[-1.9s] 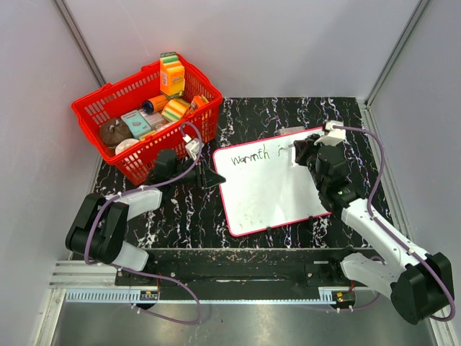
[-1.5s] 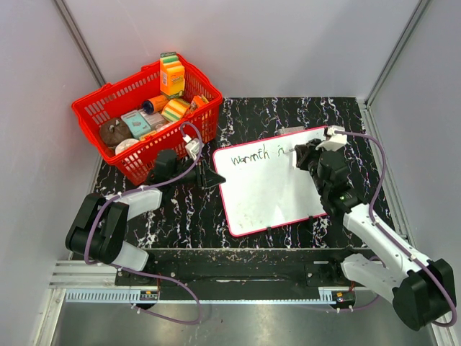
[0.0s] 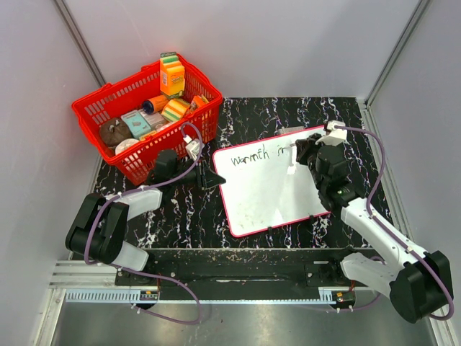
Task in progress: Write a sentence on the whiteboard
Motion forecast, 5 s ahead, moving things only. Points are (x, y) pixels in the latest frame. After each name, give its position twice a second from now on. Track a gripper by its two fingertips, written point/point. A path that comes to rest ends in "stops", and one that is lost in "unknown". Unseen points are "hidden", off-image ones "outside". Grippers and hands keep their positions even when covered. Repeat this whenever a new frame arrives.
white marker pen: (298, 144) (300, 147) (302, 151) (307, 149) (291, 158) (276, 163) (260, 168) (251, 171) stops
robot's right gripper: (300, 141)/(301, 141) (302, 143)/(302, 143) (304, 148)/(304, 148) (310, 147)/(310, 147) (293, 155)/(294, 155) (267, 168)/(267, 168) (261, 165)/(261, 165) (252, 168)/(252, 168) stops

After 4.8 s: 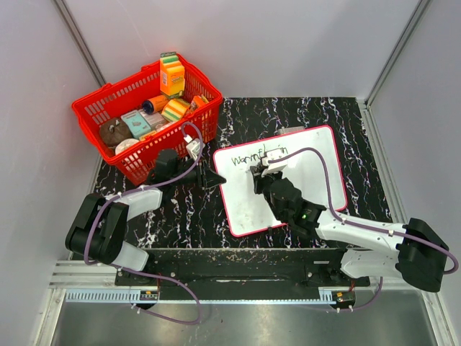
white marker pen: (254, 169) (254, 173) (254, 177) (255, 179) (251, 175) (249, 174) (253, 172) (258, 170) (251, 173) (252, 172) (257, 170)
robot's right gripper: (254, 166)/(254, 166) (253, 168)/(253, 168) (255, 175)/(255, 175) (257, 177)/(257, 177) (249, 172)/(249, 172) (249, 171)/(250, 171) (254, 170)/(254, 170) (259, 167)/(259, 167) (252, 172)/(252, 171) (251, 171)/(251, 171) (256, 167)/(257, 167)

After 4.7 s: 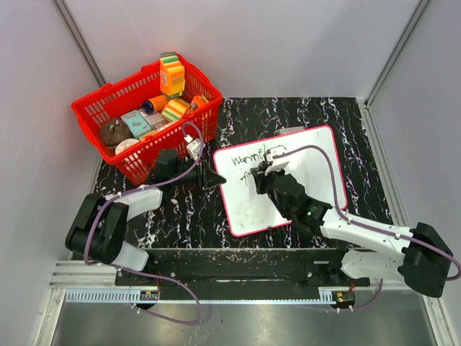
white marker pen: (254, 171) (259, 169) (260, 170) (258, 171) (257, 174) (258, 175) (260, 172) (261, 172) (263, 172) stops
robot's right gripper: (255, 168)/(255, 168) (260, 167)/(261, 167) (261, 168)/(261, 168) (259, 169)/(259, 169) (257, 172)/(257, 172) (260, 173)/(260, 173) (261, 169)/(262, 169) (262, 169)/(262, 169) (264, 171)/(264, 171) (266, 169)/(266, 169) (267, 167)/(267, 167)

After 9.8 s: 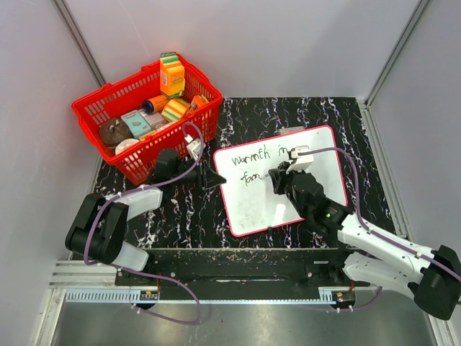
white marker pen: (272, 172) (272, 168) (272, 166) (272, 167) (273, 170) (273, 170) (272, 164) (276, 158) (277, 158) (277, 162) (276, 167)
robot's right gripper: (273, 170)/(273, 170) (275, 163)/(275, 163) (274, 163)/(275, 163) (274, 164)/(274, 164) (275, 170)/(275, 170) (275, 168)/(275, 168) (273, 160)/(273, 160) (276, 157)/(277, 157) (279, 156)/(279, 156) (278, 159)/(278, 159) (278, 165)/(278, 165)

